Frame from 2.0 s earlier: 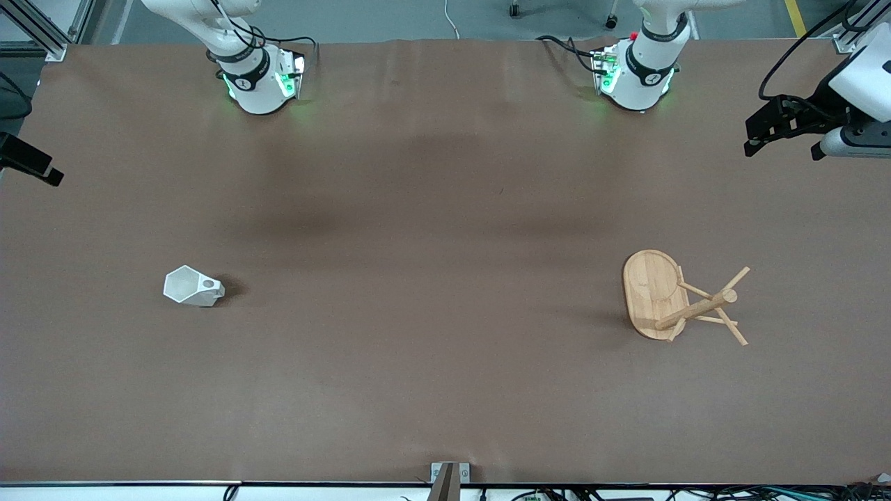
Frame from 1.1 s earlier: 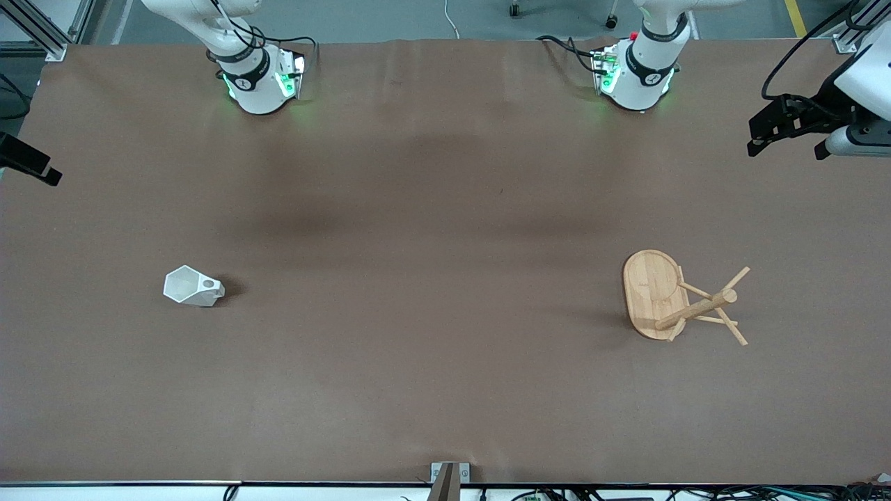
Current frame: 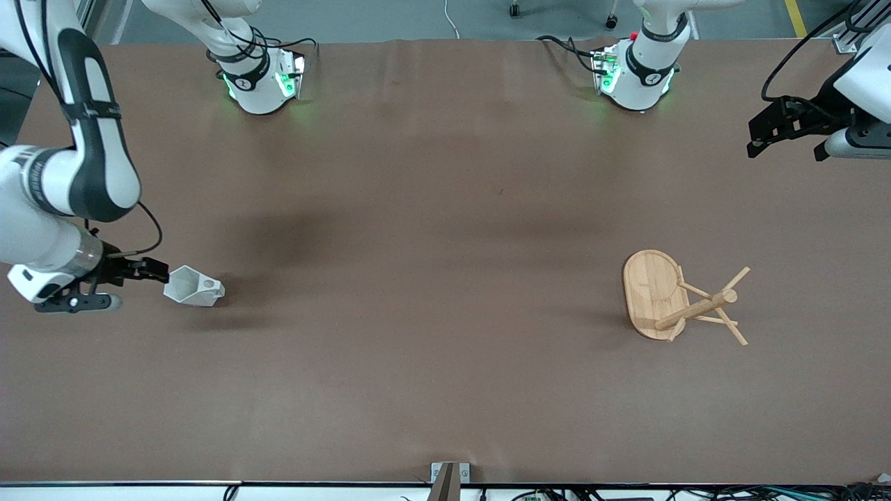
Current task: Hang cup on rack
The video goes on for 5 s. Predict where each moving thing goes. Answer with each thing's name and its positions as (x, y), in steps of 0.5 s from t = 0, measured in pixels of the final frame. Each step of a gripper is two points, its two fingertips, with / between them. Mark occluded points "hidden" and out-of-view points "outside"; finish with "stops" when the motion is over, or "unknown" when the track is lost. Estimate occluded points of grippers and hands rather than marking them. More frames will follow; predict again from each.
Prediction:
white faceted cup: (192, 287) (192, 287) (192, 287) (191, 285) (220, 263) (290, 228) (367, 190) (433, 158) stops
robot's left gripper: (751, 153)/(814, 156) (751, 153)/(814, 156) (751, 153)/(814, 156) (739, 153)/(799, 157) (644, 145)/(697, 162) (524, 114)/(570, 148) (465, 104)/(501, 148) (441, 102)/(475, 149) (435, 125)/(467, 171) (427, 126)/(457, 171) (427, 130)/(450, 167)
robot's right gripper: (121, 281)/(163, 278) (143, 288)/(179, 284) (169, 289)/(183, 287) (176, 289)/(178, 289) (199, 267)/(201, 267) (329, 227)/(330, 226) (408, 179)/(409, 178) (431, 159)/(432, 158) stops

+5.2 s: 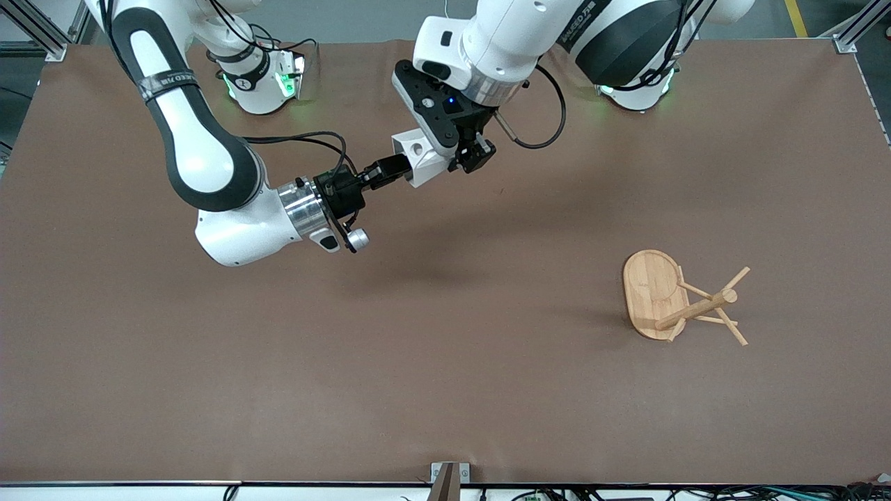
white faceted cup: (432, 152) (433, 157) (437, 168) (470, 205) (523, 235) (576, 265) (616, 274) (647, 269) (649, 279) (655, 282) (661, 284)
robot's left gripper: (427, 130)/(450, 167) (430, 135)/(454, 171) (433, 143)/(461, 177) (461, 183)/(500, 202) (530, 231)/(572, 242) (575, 254)/(616, 259) (591, 256)/(629, 261) (631, 250)/(668, 256) (633, 260)/(670, 267) (633, 265)/(669, 272) (643, 268)/(679, 274)
robot's right gripper: (429, 152)/(430, 152) (414, 159)/(419, 153) (300, 221)/(316, 221) (138, 266)/(181, 269) (33, 233)/(89, 238) (8, 170)/(64, 176) outside/(51, 174) stops

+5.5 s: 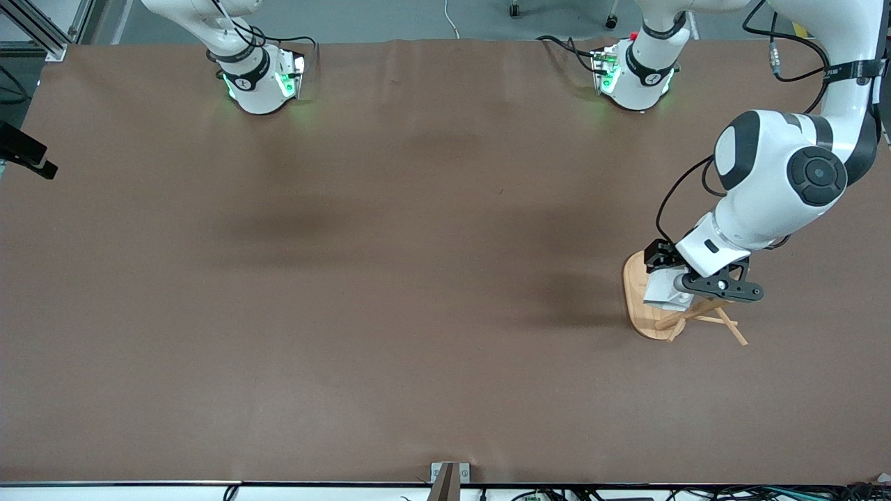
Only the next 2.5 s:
white faceted cup: (668, 287) (676, 299) (682, 313) stops
robot's left gripper: (651, 270)/(688, 276) (655, 273)/(691, 279) (657, 273)/(703, 280) (685, 246)/(736, 255) (733, 218)/(790, 226) (744, 180)/(805, 186)

